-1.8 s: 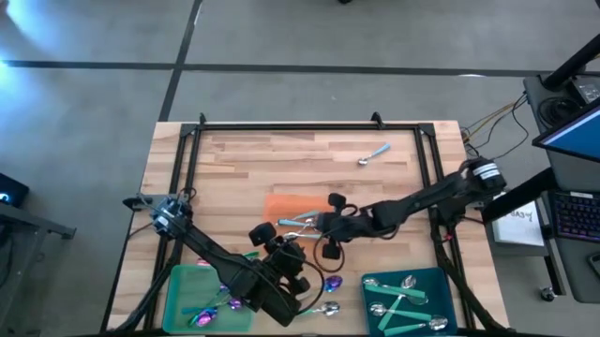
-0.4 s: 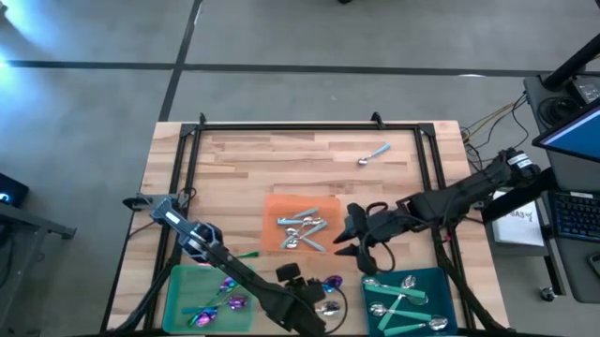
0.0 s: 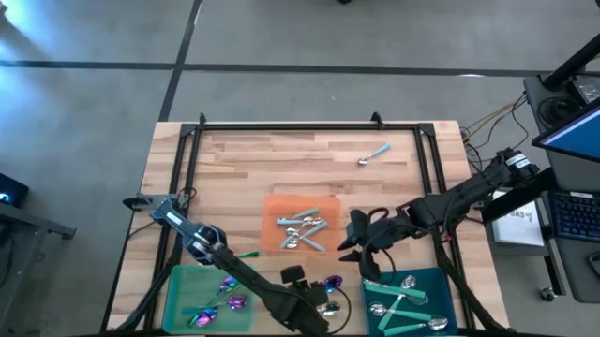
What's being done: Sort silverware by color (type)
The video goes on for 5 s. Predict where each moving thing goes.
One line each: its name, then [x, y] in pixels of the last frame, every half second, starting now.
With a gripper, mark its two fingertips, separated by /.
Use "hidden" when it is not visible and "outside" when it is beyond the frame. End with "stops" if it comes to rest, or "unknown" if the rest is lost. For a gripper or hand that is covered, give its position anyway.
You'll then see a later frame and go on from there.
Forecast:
iridescent purple spoon: [320, 287] [320, 287] [314, 282] [283, 283] [251, 283] [231, 287] [222, 292] [224, 295] [223, 300] [221, 307] [219, 311]
robot's left gripper: [308, 290]/[311, 299] [307, 293]/[309, 299] [301, 284]/[301, 285] [285, 277]/[286, 278] [241, 294]/[241, 295] [211, 303]/[211, 303] [207, 301]/[209, 307] [238, 287]/[240, 294] [255, 275]/[257, 282] [260, 282]/[262, 290] [250, 299]/[252, 306]
robot's right gripper: [339, 259]/[338, 250] [346, 270]/[344, 261] [348, 274]/[346, 265] [349, 271]/[348, 263] [345, 264]/[345, 255] [344, 261]/[344, 253] [349, 259]/[348, 251] [358, 238]/[360, 230] [357, 258]/[356, 250] [345, 282]/[343, 274] [325, 305]/[322, 297]

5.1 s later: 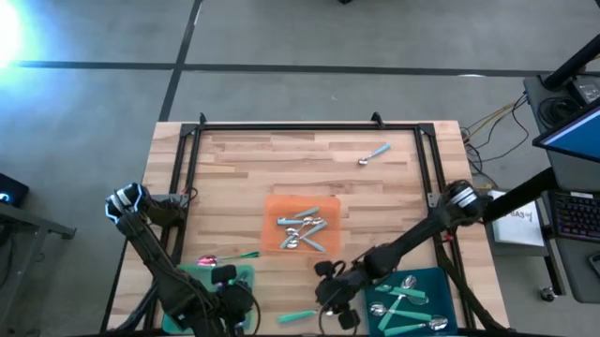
green-handled silver spoon: [309, 313] [309, 313] [309, 313] [317, 304] [327, 296] [352, 293] [378, 290] [398, 287] stops
robot's left gripper: [250, 300]/[251, 308] [247, 307]/[248, 315] [247, 309]/[247, 317] [247, 309]/[247, 317] [248, 307]/[249, 315] [250, 305]/[251, 313] [256, 297]/[257, 305] [260, 292]/[262, 299] [260, 292]/[262, 300] [261, 290]/[263, 297] [258, 284]/[259, 292]
robot's right gripper: [321, 311]/[318, 303] [306, 322]/[302, 315] [303, 318]/[299, 310] [305, 310]/[305, 308] [315, 295]/[314, 293] [354, 291]/[354, 289] [385, 294]/[385, 291] [400, 289]/[400, 286] [400, 292]/[400, 285] [381, 255]/[382, 245] [370, 203]/[371, 194]

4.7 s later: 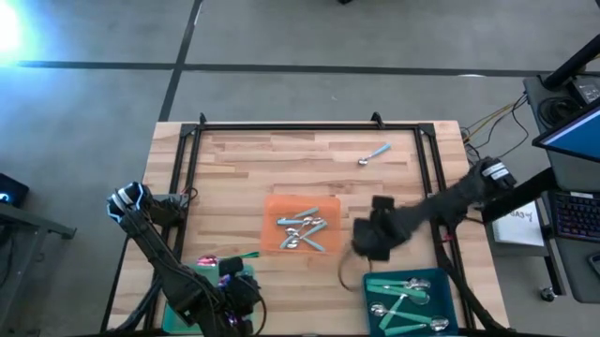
small blue-handled spoon: [374, 154] [374, 154] [374, 154] [374, 154] [374, 154] [363, 158] [348, 162] [333, 168] [315, 181] [307, 184] [299, 186]
robot's left gripper: [261, 288]/[262, 296] [256, 279]/[257, 286] [255, 271]/[257, 278] [251, 255]/[253, 261] [249, 249]/[251, 256] [252, 241]/[255, 248] [258, 236]/[261, 242] [251, 199]/[256, 204] [276, 190]/[280, 195] [292, 192]/[295, 197] [295, 189]/[298, 195]
robot's right gripper: [374, 233]/[375, 224] [369, 184]/[371, 176] [376, 159]/[375, 151] [376, 152]/[375, 145] [379, 152]/[378, 146] [379, 152]/[379, 150] [365, 154]/[365, 154] [335, 176]/[335, 175] [314, 183]/[314, 181] [314, 185]/[313, 184] [296, 187]/[296, 186]

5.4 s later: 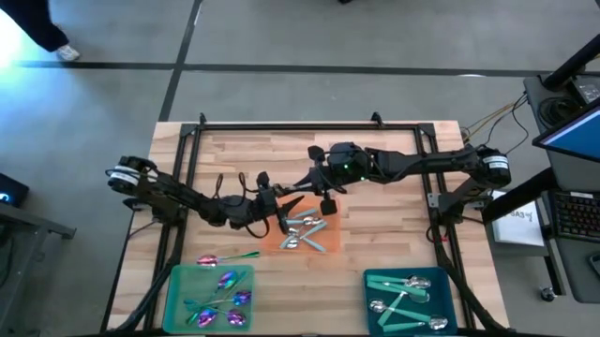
small blue-handled spoon: [292, 188] [294, 191] [296, 194] [300, 209] [295, 222] [283, 229] [272, 235] [267, 238] [266, 238] [265, 238] [282, 237]
orange tray: [301, 224] [301, 224] [301, 224] [301, 224] [296, 226] [288, 229] [280, 232] [277, 233] [277, 232] [278, 230] [295, 229]
robot's left gripper: [301, 188]/[303, 194] [300, 185]/[303, 191] [305, 189]/[306, 191] [307, 205]/[307, 207] [287, 223]/[288, 225] [278, 231]/[280, 238] [241, 249]/[243, 257] [270, 249]/[271, 256] [268, 255]/[268, 262] [275, 257]/[275, 257] [296, 258]/[296, 258]
robot's right gripper: [295, 189]/[295, 188] [295, 191]/[295, 190] [295, 194]/[295, 192] [314, 199]/[313, 191] [330, 200]/[331, 193] [338, 201]/[338, 196] [340, 203]/[340, 197] [340, 203]/[340, 198] [340, 203]/[340, 198] [346, 204]/[347, 199] [356, 202]/[356, 198]

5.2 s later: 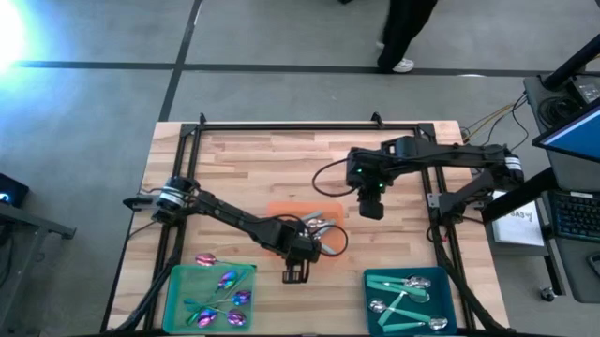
iridescent pink and green spoon: [224, 263] [224, 263] [224, 263] [224, 263] [224, 263] [224, 263] [224, 263] [225, 259] [227, 250] [230, 241] [244, 230]
robot's left gripper: [302, 258]/[302, 258] [299, 255]/[299, 258] [295, 248]/[295, 254] [256, 241]/[255, 247] [231, 247]/[232, 253] [223, 260]/[224, 265] [218, 260]/[218, 265] [220, 254]/[221, 258] [222, 247]/[223, 252] [224, 243]/[225, 244] [238, 233]/[238, 233]
robot's right gripper: [359, 201]/[359, 196] [366, 195]/[366, 190] [365, 194]/[366, 189] [365, 193]/[366, 188] [365, 189]/[366, 184] [361, 187]/[362, 182] [356, 186]/[357, 181] stops

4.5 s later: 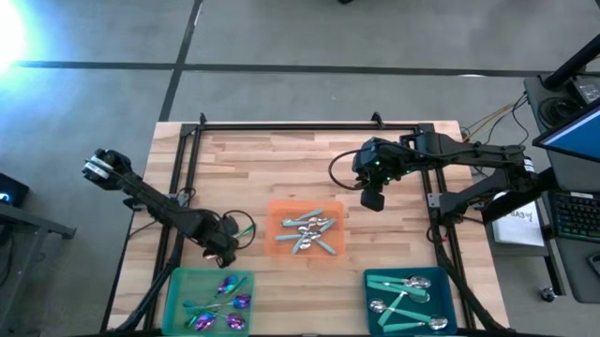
iridescent pink and green spoon: [230, 241] [244, 230] [238, 274] [217, 290] [216, 300] [221, 302] stops
robot's left gripper: [224, 243]/[225, 244] [238, 233]/[238, 233] [236, 281]/[236, 281] [201, 304]/[201, 304] [201, 299]/[203, 303] [225, 278]/[226, 283] [227, 268]/[228, 274] [227, 258]/[228, 263] stops
robot's right gripper: [356, 186]/[357, 181] [356, 186]/[357, 181] [356, 186]/[357, 181] [356, 186]/[357, 181] [357, 186]/[357, 181] [358, 196]/[358, 191] [356, 207]/[356, 203] [359, 213]/[360, 209] [363, 212]/[363, 209] [363, 212]/[363, 209] [366, 208]/[366, 204]

